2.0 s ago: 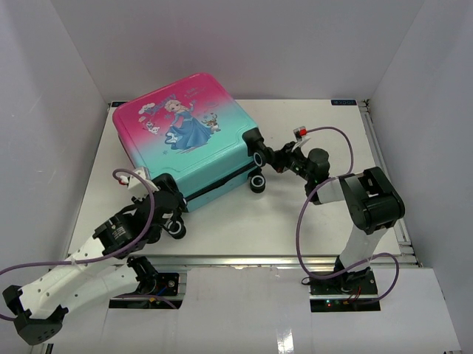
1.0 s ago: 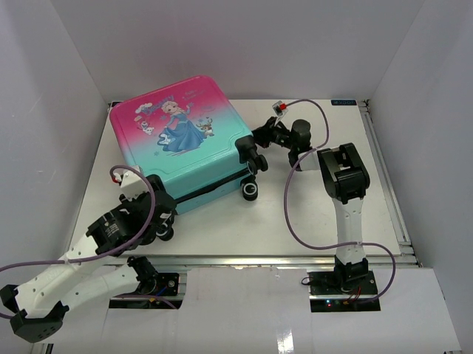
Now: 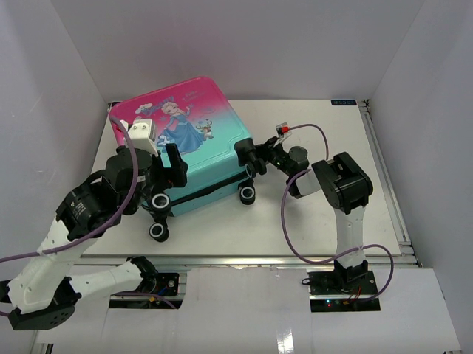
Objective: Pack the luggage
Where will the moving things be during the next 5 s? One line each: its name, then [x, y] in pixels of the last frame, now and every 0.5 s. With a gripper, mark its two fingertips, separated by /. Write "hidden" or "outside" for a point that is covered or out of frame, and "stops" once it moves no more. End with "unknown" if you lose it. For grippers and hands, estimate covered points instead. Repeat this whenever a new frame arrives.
pink and teal suitcase: [183, 150] [170, 154] [161, 154] [158, 153] [158, 153] [156, 158] [152, 165] [159, 165] [182, 155] [200, 149] [206, 148]
robot's left gripper: [158, 164]/[187, 164] [226, 169]/[252, 174] [220, 184]/[245, 186] [206, 195]/[231, 197] [206, 198]/[229, 198] [207, 202]/[226, 201] [184, 225]/[200, 222] [177, 218]/[193, 214] [182, 212]/[199, 212] [176, 202]/[194, 204] [153, 167]/[179, 166]
robot's right gripper: [245, 148]/[245, 148] [229, 167]/[229, 167] [225, 176]/[225, 176] [224, 177]/[224, 177] [224, 177]/[224, 177] [229, 189]/[229, 189] [228, 165]/[228, 165] [222, 141]/[222, 141] [246, 142]/[246, 142] [282, 169]/[282, 169] [258, 189]/[258, 189]

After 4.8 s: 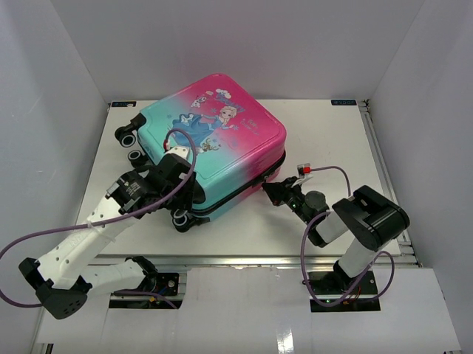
pink and teal suitcase: [206, 148] [206, 148] [206, 148] [206, 147] [202, 144] [200, 142] [200, 140] [201, 139] [204, 137] [201, 133] [185, 134]
robot's left gripper: [164, 194]/[187, 197] [167, 181]/[190, 184] [178, 192]/[199, 200] [180, 192]/[201, 202] [187, 192]/[200, 200] [186, 186]/[197, 192] [180, 188]/[184, 190] [171, 188]/[171, 188] [140, 142]/[140, 142] [115, 134]/[115, 134] [104, 114]/[108, 112]
robot's right gripper: [262, 184]/[262, 184] [261, 185]/[261, 185] [261, 184]/[261, 184] [264, 181]/[264, 181] [272, 171]/[272, 171] [268, 158]/[268, 158] [282, 140]/[282, 140] [281, 129]/[281, 129] [277, 121]/[277, 121] [272, 115]/[272, 115] [264, 120]/[264, 120]

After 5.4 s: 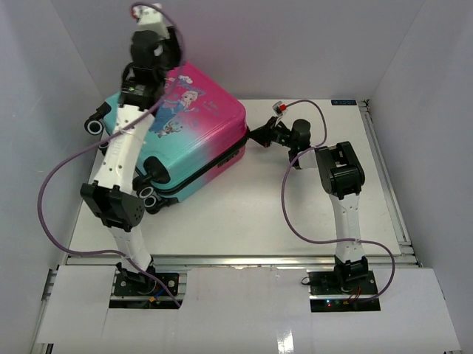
pink and teal suitcase: [172, 136] [146, 144] [134, 147] [127, 147] [121, 149] [119, 150] stops
robot's left gripper: [161, 49]/[179, 47] [232, 92]/[246, 96] [198, 132]/[209, 134] [188, 154]/[201, 153] [184, 158]/[196, 156] [182, 154]/[195, 151] stops
robot's right gripper: [246, 134]/[246, 134] [207, 180]/[207, 180] [210, 184]/[210, 184] [204, 167]/[204, 167] [200, 159]/[200, 159] [203, 158]/[203, 158] [202, 155]/[204, 151] [189, 173]/[191, 162] [188, 173]/[191, 161] [183, 171]/[187, 158] [181, 170]/[183, 157]

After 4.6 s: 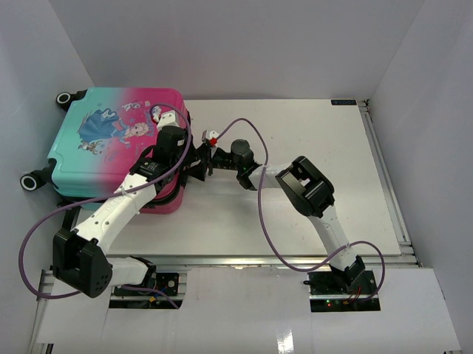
pink and teal suitcase: [117, 150] [117, 150] [117, 150] [117, 150] [117, 150] [117, 150] [117, 150] [117, 150] [118, 150] [119, 152] [126, 168]
robot's left gripper: [182, 153]/[194, 150] [182, 153]/[194, 150] [180, 151]/[192, 147] [177, 149]/[189, 145] [174, 149]/[184, 146] [173, 149]/[183, 145] [201, 154]/[211, 155] [191, 156]/[203, 158] [187, 158]/[197, 161] [198, 159]/[198, 159] [207, 190]/[207, 190]
robot's right gripper: [183, 171]/[186, 157] [181, 170]/[183, 157] [181, 169]/[184, 158] [181, 169]/[184, 159] [186, 154]/[186, 154] [187, 140]/[187, 140] [187, 140]/[187, 140] [188, 141]/[188, 141] [189, 141]/[189, 141] [194, 140]/[194, 140] [238, 169]/[238, 169]

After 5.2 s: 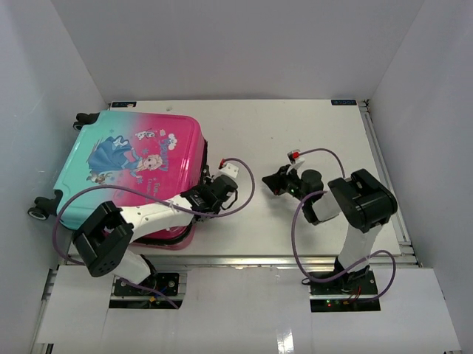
pink and teal suitcase: [130, 178] [148, 182] [143, 184] [142, 184] [141, 184] [141, 184] [141, 184] [141, 184] [139, 183] stops
robot's left gripper: [213, 195]/[213, 195] [229, 211]/[230, 212] [223, 221]/[223, 221] [221, 221]/[222, 222] [221, 221]/[221, 222] [220, 221]/[220, 222] [219, 222]/[220, 222] [214, 220]/[225, 226] [208, 215]/[222, 219] [205, 214]/[219, 218] [204, 213]/[218, 216]
robot's right gripper: [262, 177]/[262, 177] [263, 179]/[263, 179] [245, 180]/[250, 174] [231, 176]/[234, 166] [227, 170]/[229, 159] [226, 173]/[226, 173] [231, 166]/[231, 166] [234, 189]/[238, 183] [213, 192]/[218, 182] [208, 192]/[215, 182] [205, 203]/[213, 191]

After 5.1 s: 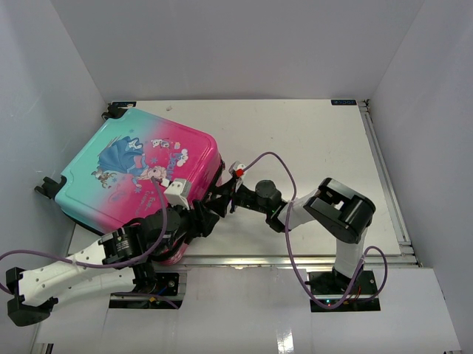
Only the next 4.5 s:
pink and teal suitcase: [137, 182] [135, 181] [135, 181] [135, 181] [135, 181] [135, 181] [135, 181] [139, 177] [144, 171] [151, 162]
robot's left gripper: [204, 213]/[218, 216] [202, 212]/[217, 215] [202, 212]/[217, 215] [203, 218]/[218, 222] [199, 218]/[214, 222] [201, 213]/[214, 218] [206, 214]/[208, 215] [207, 212]/[210, 213] [230, 179]/[232, 180] [234, 162]/[254, 172]
robot's right gripper: [204, 203]/[211, 191] [203, 200]/[205, 196] [205, 200]/[205, 199] [216, 192]/[217, 191] [220, 181]/[221, 180] [221, 181]/[222, 180] [222, 172]/[222, 171] [217, 165]/[218, 164] [250, 145]/[262, 143] [267, 146]/[286, 148]

